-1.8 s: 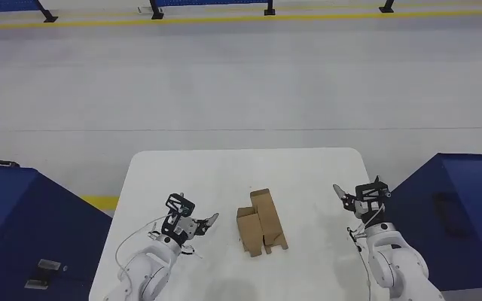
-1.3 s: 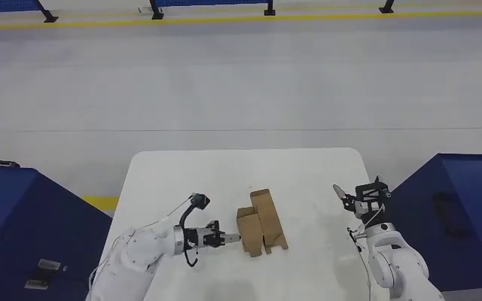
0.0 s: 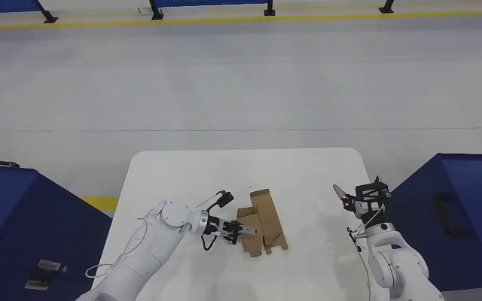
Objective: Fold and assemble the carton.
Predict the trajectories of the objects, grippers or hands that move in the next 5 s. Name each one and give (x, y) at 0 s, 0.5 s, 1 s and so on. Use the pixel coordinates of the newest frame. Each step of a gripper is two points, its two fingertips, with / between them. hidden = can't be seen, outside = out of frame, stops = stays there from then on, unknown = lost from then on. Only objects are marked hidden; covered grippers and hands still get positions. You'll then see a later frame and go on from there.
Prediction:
brown cardboard carton: (261, 224) (268, 222) (270, 215) (272, 217) (272, 222) (273, 226) (280, 214) (297, 188) (291, 182) (279, 181) (267, 179)
robot's left gripper: (240, 237)/(257, 230) (250, 232)/(251, 231) (252, 223)/(252, 223) (249, 228)/(249, 227) (245, 237)/(245, 237) (246, 240)/(246, 240) (229, 228)/(226, 226) (218, 226)/(214, 221) stops
robot's right gripper: (331, 187)/(376, 178) (331, 187)/(376, 178) (331, 187)/(376, 178) (313, 218)/(327, 198) (296, 219)/(297, 216) (280, 229)/(280, 228) (291, 212)/(291, 212) (298, 193)/(298, 193) (309, 206)/(309, 206) (335, 200)/(334, 201) (272, 198)/(272, 199)

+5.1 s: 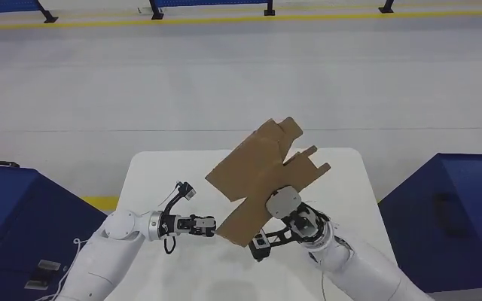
brown cardboard carton: (265, 179) (294, 252) (289, 241) (379, 166) (348, 195) (318, 225) (319, 225) (366, 183) (358, 205) (350, 173) (326, 176)
robot's right gripper: (272, 189)/(273, 189) (304, 242)/(304, 243) (302, 234)/(301, 234) (360, 184)/(360, 183) (370, 174)/(370, 172) (427, 161)/(429, 161) (308, 235)/(308, 236) (367, 174)/(368, 173) (347, 200)/(348, 199) (348, 190)/(347, 189) (325, 191)/(324, 191)

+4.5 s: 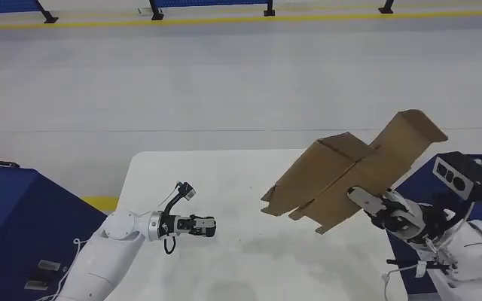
brown cardboard carton: (350, 173) (326, 176) (313, 189) (302, 208) (287, 198) (277, 179) (269, 184) (259, 201) (253, 213) (250, 216) (248, 216)
robot's left gripper: (218, 226)/(214, 221) (218, 226)/(214, 221) (218, 226)/(214, 221) (218, 226)/(214, 221) (218, 226)/(214, 221) (218, 226)/(214, 221) (208, 210)/(196, 199) (219, 207)/(207, 203) (238, 215)/(237, 215) (230, 216)/(230, 216) (232, 219)/(232, 219)
robot's right gripper: (348, 190)/(347, 189) (325, 191)/(324, 191) (328, 191)/(327, 191) (305, 196)/(304, 195) (307, 175)/(307, 176) (277, 177)/(277, 177) (283, 175)/(282, 175) (267, 207)/(267, 207) (264, 214)/(264, 214) (295, 168)/(279, 192) (288, 168)/(276, 195)

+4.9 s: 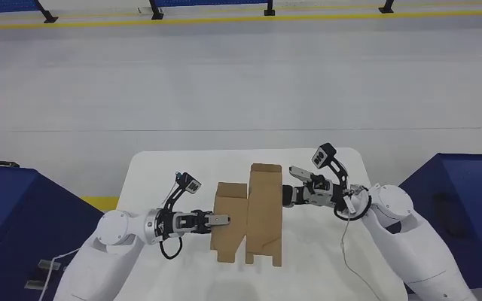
brown cardboard carton: (248, 216) (248, 218) (255, 206) (260, 203) (262, 211) (263, 219) (265, 216) (266, 212) (267, 207) (279, 195) (295, 176)
robot's left gripper: (231, 219)/(231, 219) (232, 222)/(231, 222) (221, 211)/(213, 210) (223, 211)/(212, 214) (246, 241)/(236, 259) (254, 241)/(246, 255) (257, 238)/(249, 250) (264, 237)/(259, 251) (259, 236)/(251, 247) (252, 238)/(240, 250) (229, 198)/(197, 237)
robot's right gripper: (292, 168)/(277, 196) (275, 177)/(270, 188) (280, 169)/(279, 170) (278, 172)/(278, 172) (271, 176)/(271, 176) (259, 186)/(259, 186) (257, 188)/(257, 188) (254, 194)/(254, 194) (267, 182)/(267, 182) (277, 175)/(277, 175) (302, 141)/(301, 142)

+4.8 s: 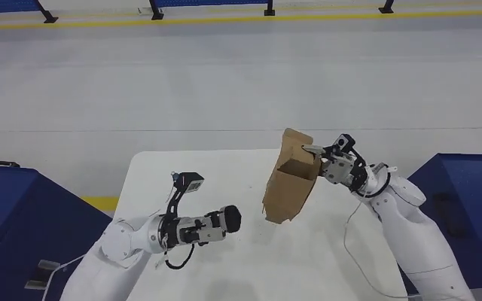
brown cardboard carton: (291, 179) (297, 172) (286, 173) (280, 175) (274, 177) (270, 180) (270, 182) (264, 190) (263, 198) stops
robot's left gripper: (243, 217)/(221, 235) (228, 195)/(199, 233) (230, 172)/(260, 232) (230, 167)/(264, 219) (244, 173)/(264, 201) (255, 181)/(261, 188) (253, 179)/(253, 180) (245, 182)/(245, 183) (253, 191)/(253, 192) stops
robot's right gripper: (300, 146)/(300, 146) (300, 142)/(300, 143) (278, 161)/(278, 162) (272, 165)/(271, 166) (272, 166)/(272, 166) (272, 166)/(272, 167) (290, 147)/(276, 177) (344, 122)/(314, 165) (326, 130)/(310, 177) (294, 140)/(291, 180) (292, 152)/(292, 185)

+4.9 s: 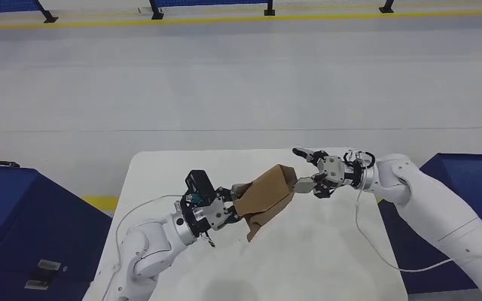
brown cardboard carton: (265, 199) (267, 202) (272, 209) (275, 214) (279, 218) (280, 220) (281, 218) (281, 196) (283, 169) (279, 165) (277, 161)
robot's left gripper: (255, 190)/(256, 191) (258, 194)/(258, 194) (262, 200)/(262, 201) (266, 207)/(266, 208) (267, 209)/(268, 209) (268, 210)/(269, 211) (265, 209)/(268, 214) (226, 175)/(243, 226) (225, 181)/(241, 224) (226, 184)/(246, 218) (225, 174)/(236, 199)
robot's right gripper: (294, 148)/(294, 187) (291, 160)/(292, 184) (291, 174)/(293, 191) (290, 179)/(292, 194) (286, 187)/(289, 200) (283, 191)/(286, 203) (285, 201)/(285, 202) (294, 167)/(294, 168) (299, 158)/(299, 159) (297, 155)/(297, 155) (303, 142)/(303, 142)

